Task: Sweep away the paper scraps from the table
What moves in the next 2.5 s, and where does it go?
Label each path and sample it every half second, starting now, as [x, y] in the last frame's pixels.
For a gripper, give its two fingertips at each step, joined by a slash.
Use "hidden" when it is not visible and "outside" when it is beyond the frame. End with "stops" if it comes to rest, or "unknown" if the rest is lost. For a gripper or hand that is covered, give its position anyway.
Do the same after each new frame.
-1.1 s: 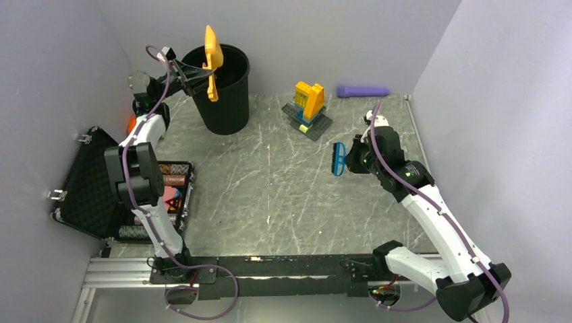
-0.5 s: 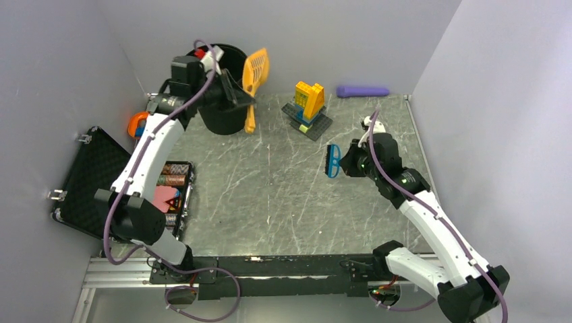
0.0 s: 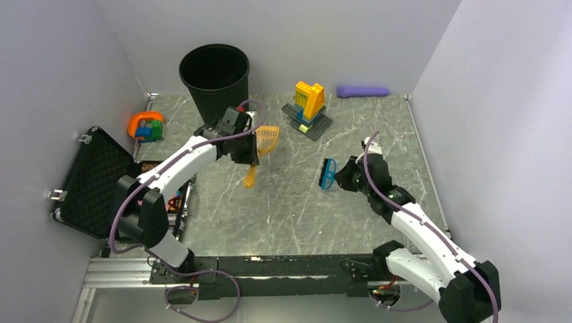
orange slotted scoop: [262, 151] [267, 161] [266, 161] [268, 169] stops
blue hand brush: [328, 174] [320, 162] [311, 161] stops
robot's left gripper: [254, 163]/[257, 163] [258, 172]/[261, 173] [257, 172]/[260, 173] [260, 179]/[264, 180] [240, 165]/[265, 170] [216, 180]/[240, 185]
robot's right gripper: [336, 175]/[337, 175] [329, 164]/[330, 164] [324, 150]/[337, 164] [347, 147]/[366, 158] [351, 155]/[373, 160] [359, 166]/[383, 166]

